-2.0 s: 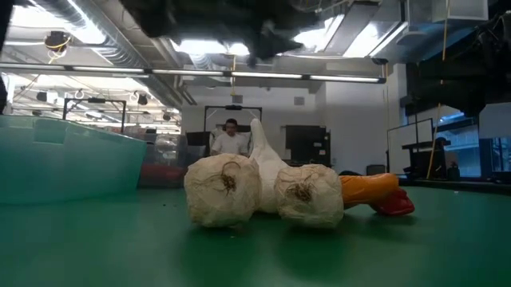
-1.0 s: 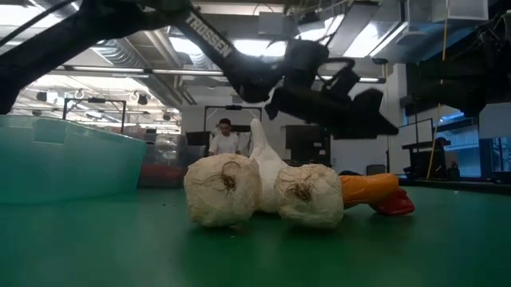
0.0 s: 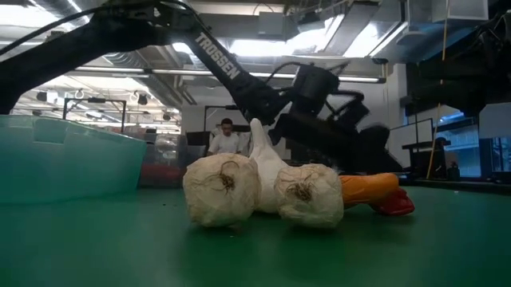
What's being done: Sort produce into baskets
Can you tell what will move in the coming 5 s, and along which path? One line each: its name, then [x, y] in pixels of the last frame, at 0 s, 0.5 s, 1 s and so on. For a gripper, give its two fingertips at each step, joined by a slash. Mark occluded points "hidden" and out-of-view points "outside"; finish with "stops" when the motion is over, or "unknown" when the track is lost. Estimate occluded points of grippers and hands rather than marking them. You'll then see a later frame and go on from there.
robot's left gripper: [385, 169]/[405, 168] [383, 190]/[402, 191] [387, 192]/[399, 193] [392, 182]/[402, 181] [379, 117]/[387, 112] [270, 47]/[273, 41] [184, 42]/[191, 41] [172, 105]/[181, 104] [168, 126]/[183, 125] [232, 70]/[237, 49] [231, 113]/[238, 95]

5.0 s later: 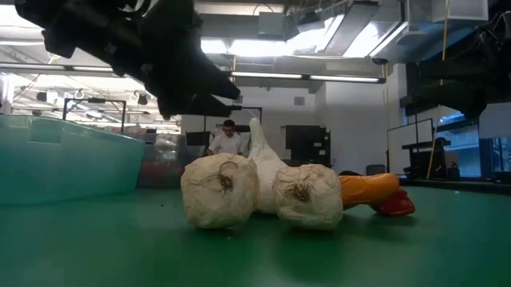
beige tapered vegetable: hidden hidden hidden hidden hidden hidden hidden [172, 111] [95, 77] [76, 84] hidden
robot's left gripper: [231, 113]/[238, 95] [248, 152]/[263, 145] [238, 162]/[255, 155] [237, 176]/[253, 172] [228, 198]/[245, 197] [230, 196]/[242, 196] [236, 179]/[245, 177] [163, 123]/[166, 118] [64, 90]/[66, 83] [67, 96]/[69, 89] [45, 86]/[24, 57]

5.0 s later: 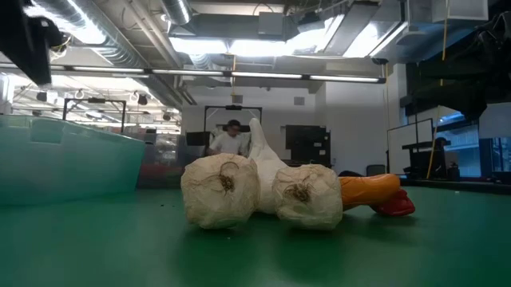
green vegetable: hidden hidden hidden hidden hidden hidden hidden hidden [22, 19] [100, 49] hidden
robot's left gripper: [45, 86]/[24, 57] outside outside outside outside outside outside outside [34, 32]/outside [113, 66]/[121, 59] [79, 136]/[93, 134]

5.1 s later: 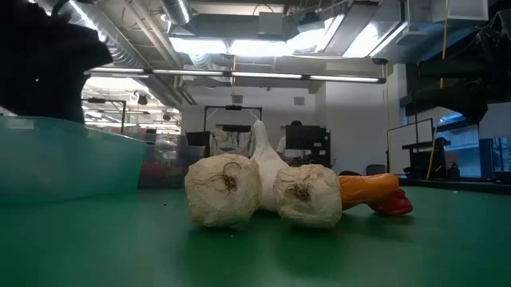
robot's left gripper: [69, 143]/[83, 142] [66, 148]/[81, 148] [88, 125]/[97, 124] [209, 38]/[216, 22] [216, 50]/[218, 27] [246, 90]/[252, 69] [273, 107]/[284, 85] [264, 131]/[274, 113] [264, 132]/[274, 113] [261, 140]/[270, 121] [265, 139]/[272, 125]

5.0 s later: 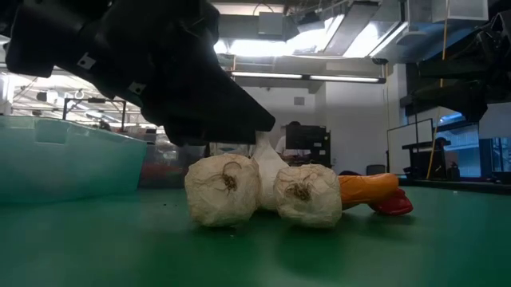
white long-stemmed garlic: [268, 175] [268, 175] [271, 160] [241, 107] [192, 61] hidden hidden hidden hidden hidden hidden
robot's left gripper: [265, 139]/[272, 125] [268, 137]/[271, 131] [271, 130]/[271, 128] [261, 70]/[261, 68] [151, 15]/[150, 12] [88, 78]/[89, 77] [83, 113]/[84, 113] [81, 125]/[81, 125] [81, 125]/[82, 125] [80, 125]/[81, 122] [127, 70]/[125, 54]

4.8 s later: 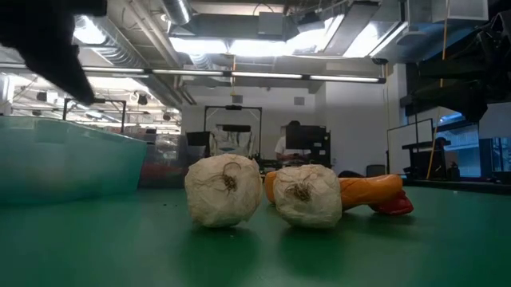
cream garlic bulb: [223, 191] [223, 191] [223, 191] [223, 191] [223, 191] [218, 189] [214, 189] [216, 182] [215, 113] [164, 27] [90, 80]
robot's left gripper: [91, 106]/[90, 100] [182, 3]/outside [234, 103]/[233, 87] [248, 119]/[241, 89] [250, 157]/[241, 139] [247, 185]/[233, 176] [240, 193]/[224, 188] [238, 192]/[228, 189] [247, 117]/[239, 100] [186, 39]/[176, 14] [107, 90]/[108, 81]

